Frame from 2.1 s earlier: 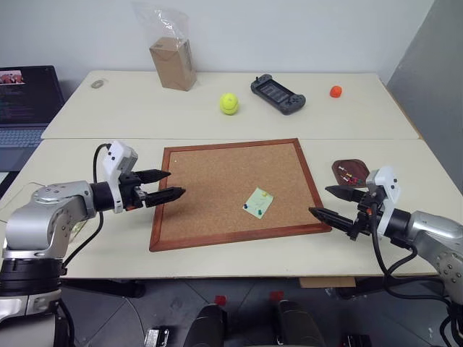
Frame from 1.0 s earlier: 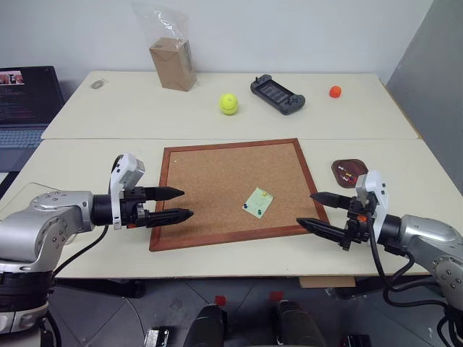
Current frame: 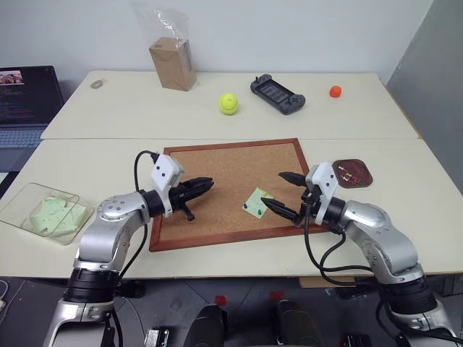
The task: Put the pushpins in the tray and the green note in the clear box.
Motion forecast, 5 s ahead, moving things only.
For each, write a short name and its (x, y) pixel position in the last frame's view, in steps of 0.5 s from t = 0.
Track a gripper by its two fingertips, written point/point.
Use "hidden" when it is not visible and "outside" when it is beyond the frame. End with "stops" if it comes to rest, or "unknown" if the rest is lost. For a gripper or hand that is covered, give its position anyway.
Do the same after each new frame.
yellow pushpin: (264, 194) (264, 194) (264, 193) hidden hidden hidden hidden hidden hidden hidden (357, 168)
left gripper: (213, 179)/(214, 183) (224, 196)/(224, 198) (225, 197)/(225, 199) (226, 197)/(226, 200) (226, 198)/(227, 200) stops
right gripper: (278, 174)/(260, 198) (263, 176)/(247, 199) (261, 182)/(251, 195) (258, 187)/(257, 189) (260, 184)/(259, 187) (262, 182)/(261, 185) (265, 178)/(264, 181) (271, 172)/(270, 174) (354, 158)/(352, 159) (357, 159)/(353, 160) (360, 159)/(348, 158)

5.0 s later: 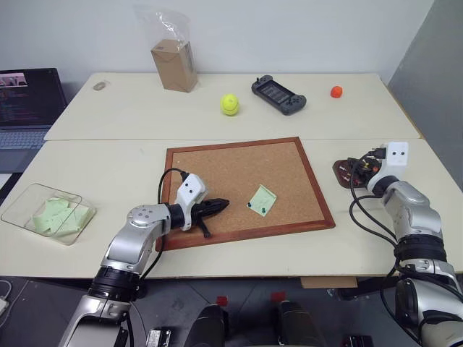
green pushpin: (263, 210) (263, 210) (263, 210) (263, 210) (263, 210) (263, 210) hidden hidden hidden hidden (354, 171)
right gripper: (360, 159)/(348, 158) (356, 160)/(345, 160) (353, 161)/(342, 162) (325, 155)/(312, 164) (272, 190)/(264, 206) (258, 200)/(251, 213) (255, 205)/(255, 207) (292, 177)/(291, 180) (329, 150)/(327, 152) (357, 151)/(350, 151) (354, 151)/(339, 152)

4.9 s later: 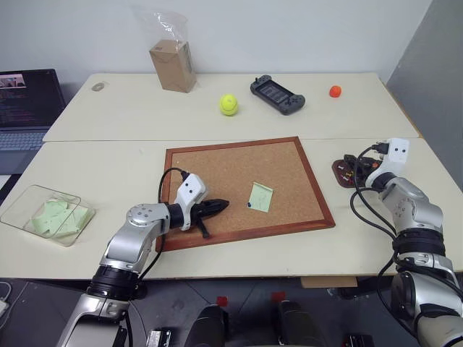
green paper note: (260, 197) (260, 197) (259, 197) (259, 197) (258, 197) (260, 194) (263, 184) hidden (262, 162) (250, 177) (249, 178)
left gripper: (229, 201)/(229, 203) (228, 201)/(229, 203) (228, 202)/(228, 204) (227, 202)/(228, 204) (227, 202)/(227, 205) (227, 202)/(228, 205) (223, 191)/(225, 194) (220, 171)/(232, 180) (232, 159)/(248, 177) (239, 152)/(256, 174) (256, 158)/(268, 181)
right gripper: (358, 157)/(344, 155) (322, 159)/(305, 168) (264, 191)/(255, 211) (253, 195)/(248, 207) (242, 199)/(241, 203) (243, 190)/(242, 193) (244, 181)/(243, 184) (245, 156)/(244, 159) (257, 130)/(257, 134) (277, 131)/(277, 136) (316, 144)/(315, 147)

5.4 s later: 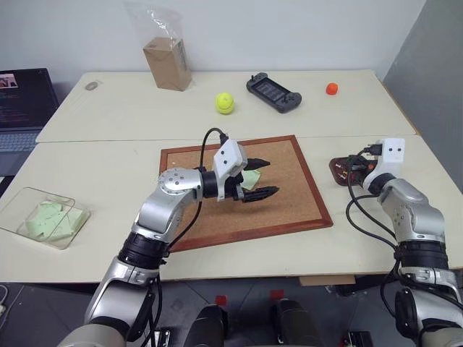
green paper note: (248, 178) (248, 178) (248, 178) (249, 178) (251, 177) (250, 178) (251, 178) (261, 175) (256, 171) (221, 162) (112, 170)
left gripper: (271, 163)/(279, 188) (266, 168)/(275, 192) (262, 166)/(272, 190) (249, 159)/(259, 180) (233, 152)/(244, 170) (249, 161)/(258, 179) (253, 163)/(261, 178) (256, 167)/(258, 171) (248, 162)/(249, 164) (209, 154)/(210, 156) (94, 170)/(96, 172)
right gripper: (350, 155)/(348, 157) (352, 156)/(345, 157) (356, 156)/(343, 154) (329, 159)/(314, 165) (293, 164)/(279, 181) (298, 176)/(280, 197) (306, 176)/(283, 199) (308, 171)/(284, 194) (299, 170)/(276, 192) (283, 168)/(262, 194) (246, 167)/(233, 203)

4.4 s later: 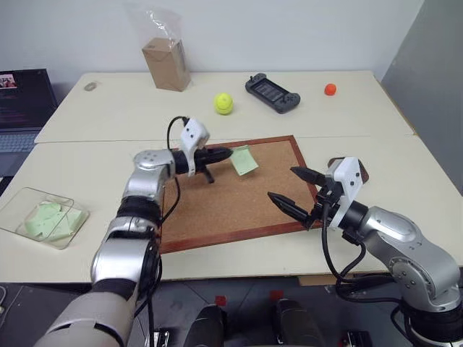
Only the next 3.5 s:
green paper note: (243, 160) (134, 168) (46, 179) (42, 203) (32, 213) (40, 214) (47, 215) hidden
left gripper: (232, 150)/(233, 153) (117, 167)/(119, 169) (24, 185)/(28, 186) (30, 207)/(33, 208) (11, 221)/(41, 203) (19, 200)/(51, 186) (28, 180)/(62, 169) (81, 158)/(113, 159)
right gripper: (290, 168)/(268, 192) (254, 168)/(239, 202) (225, 167)/(216, 209) (231, 164)/(220, 202) (230, 164)/(219, 202) (231, 164)/(220, 201) (232, 163)/(220, 200) (242, 157)/(226, 190)

